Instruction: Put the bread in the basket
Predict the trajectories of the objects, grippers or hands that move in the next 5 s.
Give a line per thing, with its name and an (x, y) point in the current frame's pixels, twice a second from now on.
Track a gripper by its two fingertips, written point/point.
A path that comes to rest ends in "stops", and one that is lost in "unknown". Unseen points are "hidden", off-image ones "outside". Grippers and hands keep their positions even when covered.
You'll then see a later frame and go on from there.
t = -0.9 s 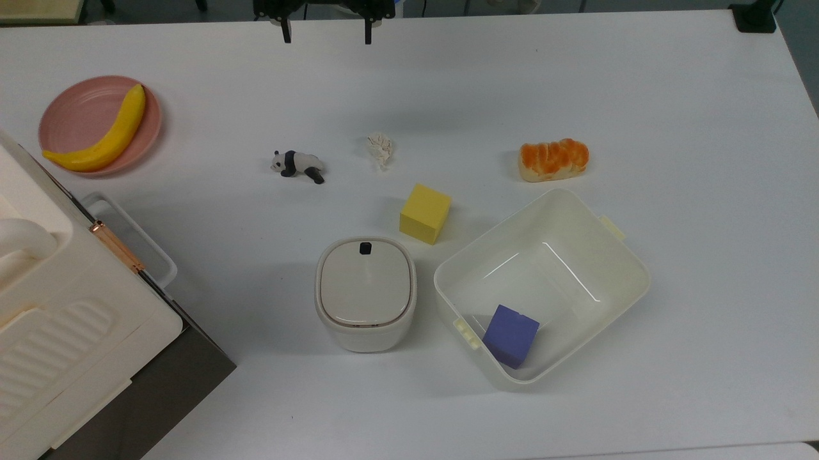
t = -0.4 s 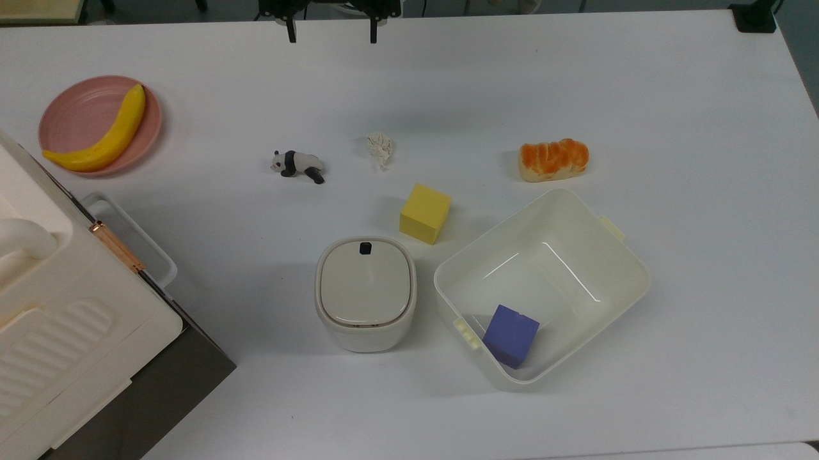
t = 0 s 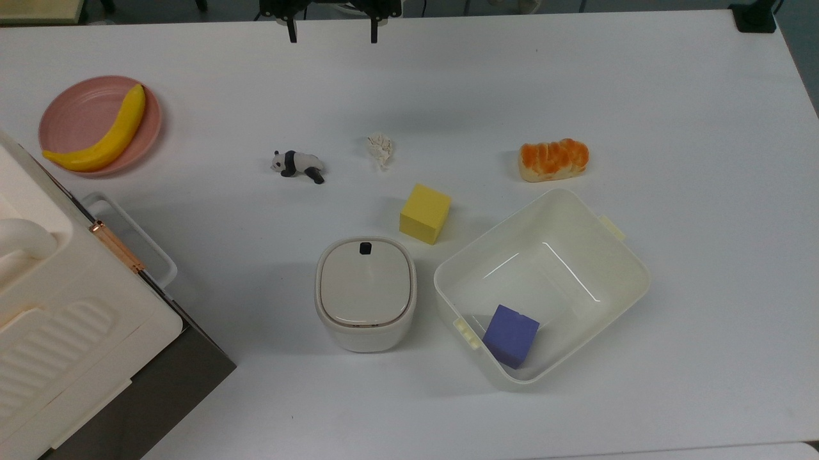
golden bread roll: (554, 160) (554, 160) (554, 160) (554, 160) (554, 160) (554, 160) (554, 160) (555, 162) (570, 146) (602, 131) (595, 183)
gripper: (297, 38)/(370, 38) (383, 47)/(452, 37) (491, 43)/(549, 22) (531, 110)/(575, 79) (518, 152)/(538, 109) (513, 170)/(520, 126) (536, 178)/(538, 135) (538, 176)/(538, 154) (545, 158)/(545, 151) (579, 117)/(582, 110) (582, 174)/(591, 169)

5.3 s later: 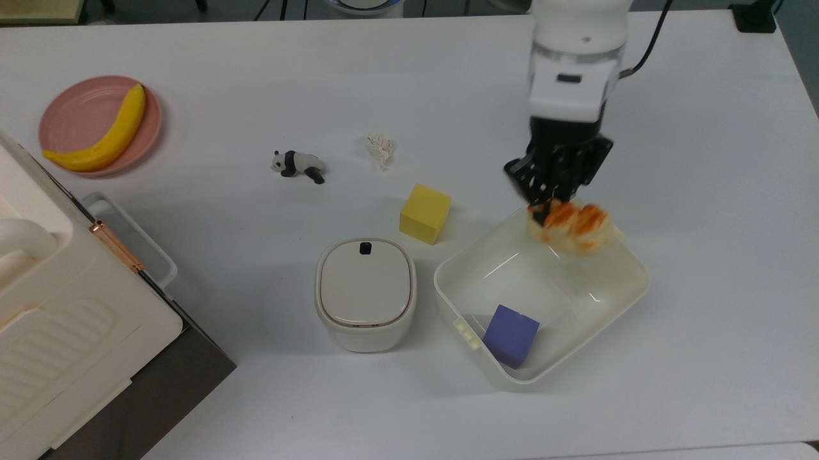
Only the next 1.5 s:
golden bread roll: (571, 226) (541, 240) stops
gripper: (545, 219)/(561, 213) (511, 236)/(561, 219) (408, 134)/(478, 125) (299, 45)/(374, 47)

